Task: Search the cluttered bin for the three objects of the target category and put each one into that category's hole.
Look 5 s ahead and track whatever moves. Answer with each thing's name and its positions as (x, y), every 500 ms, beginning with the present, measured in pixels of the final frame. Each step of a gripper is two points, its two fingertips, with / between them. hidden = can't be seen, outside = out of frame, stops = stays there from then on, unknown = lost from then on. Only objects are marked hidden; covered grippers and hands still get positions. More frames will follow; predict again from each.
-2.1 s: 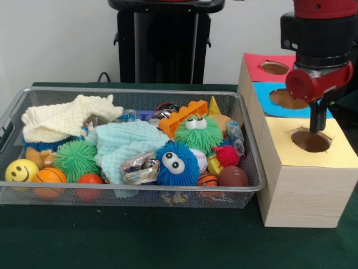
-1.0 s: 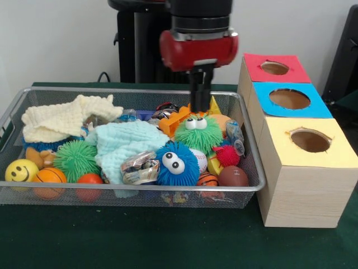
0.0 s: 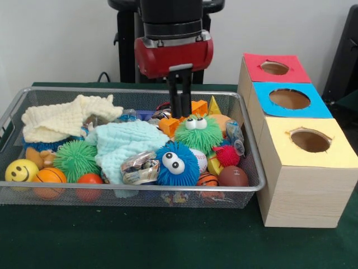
gripper: (175, 117)/(175, 117) (201, 118)/(192, 121) (204, 118)/(181, 125) (200, 124)/(178, 130) (212, 131)/(191, 135) (231, 139)/(214, 145) (225, 141)/(210, 146) (206, 139)/(191, 144) (188, 138)/(172, 142) (186, 140)/(170, 145) (188, 143)/(173, 148)

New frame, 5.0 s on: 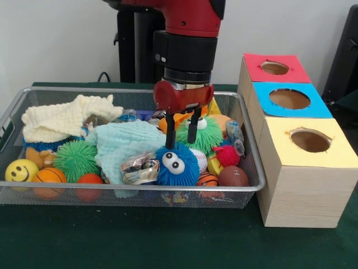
blue spiky ball with eyes: (177, 165) (177, 166) (174, 168) (172, 170) (173, 172) (174, 169) (165, 151) (162, 119) (168, 104) (177, 114) (174, 114)
crushed silver can: (140, 169) (140, 169) (138, 170) (136, 170) (136, 171) (136, 170) (138, 168) (148, 171) stops
light blue cloth: (126, 150) (126, 150) (126, 150) (124, 150) (123, 150) (123, 150) (120, 149) (120, 144) (124, 146) stops
multicoloured rope toy: (175, 193) (175, 193) (173, 194) (170, 195) (169, 195) (168, 195) (167, 185) (166, 182) stops
orange toy brick: (183, 118) (183, 118) (183, 118) (183, 118) (183, 118) (183, 118) (183, 117) (193, 110) (188, 104) stops
gripper: (189, 144)/(175, 149) (183, 155)/(169, 160) (178, 162)/(164, 167) (173, 173)/(172, 174) (179, 176)/(179, 176) (175, 166)/(175, 166) (163, 136)/(163, 136) (163, 107)/(163, 107) (174, 97)/(171, 99) (188, 94)/(174, 104) (187, 93)/(172, 103)

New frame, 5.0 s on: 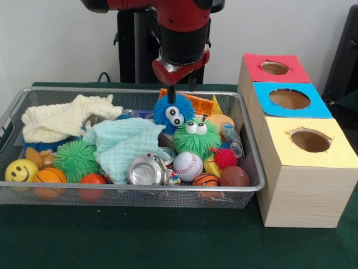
crushed silver can: (148, 171) (148, 171) (148, 171) (148, 171) (148, 171) (148, 171) (147, 171) (146, 171) (146, 171) (138, 169) (129, 165)
multicoloured rope toy: (166, 182) (166, 182) (166, 182) (166, 182) (166, 182) (166, 182) (166, 182) (166, 182) (166, 182) (162, 180) (154, 177)
gripper: (189, 93)/(175, 103) (186, 98)/(170, 107) (186, 116)/(169, 124) (192, 127)/(175, 135) (206, 145)/(191, 154) (197, 155)/(182, 163) (191, 169)/(176, 178) (190, 180)/(175, 188) (190, 185)/(175, 194) (182, 188)/(168, 197) (168, 184)/(154, 193)

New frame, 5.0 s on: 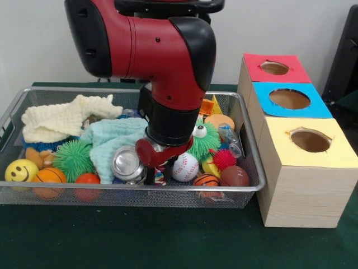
crushed silver can: (129, 165) (129, 171) (129, 171) (133, 171) stops
multicoloured rope toy: (154, 177) (144, 175) (142, 175) (145, 177) stops
gripper: (166, 183)/(152, 191) (152, 178)/(152, 178) (150, 176)/(150, 176) (145, 150)/(145, 150) (134, 117)/(134, 117) (159, 123)/(159, 123) (183, 136)/(183, 136) (171, 149)/(171, 149) (154, 158)/(154, 158) (151, 169)/(151, 169) (152, 174)/(152, 174)

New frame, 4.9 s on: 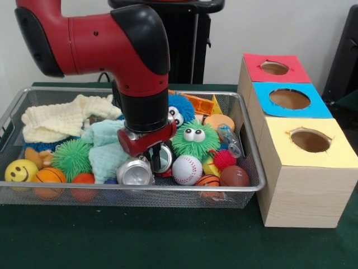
crushed silver can: (135, 173) (126, 170) (109, 166) (104, 166) (98, 166) (97, 166) (106, 163) (109, 167) stops
multicoloured rope toy: (144, 179) (141, 178) (143, 175) (152, 181) (156, 183) stops
small red-orange ball: (84, 187) (82, 187) (81, 187) (81, 187) (76, 187) stops
gripper: (153, 173)/(153, 173) (147, 174)/(147, 174) (137, 173)/(137, 173) (107, 171)/(107, 171) (86, 177)/(86, 177) (86, 178)/(86, 178) (102, 171)/(102, 171) (107, 151)/(107, 151) (127, 155)/(123, 156) (148, 154)/(129, 162) (160, 154)/(142, 162)

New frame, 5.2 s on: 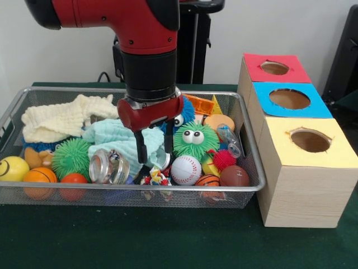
gripper: (164, 154)/(146, 162) (171, 158)/(153, 166) (176, 159)/(160, 167) (174, 160)/(159, 168) (161, 163)/(146, 170) (165, 169)/(150, 177) (165, 173)/(150, 181) (156, 176)/(142, 184) (155, 181)/(141, 190) (153, 184)/(141, 191) (149, 187)/(149, 187)

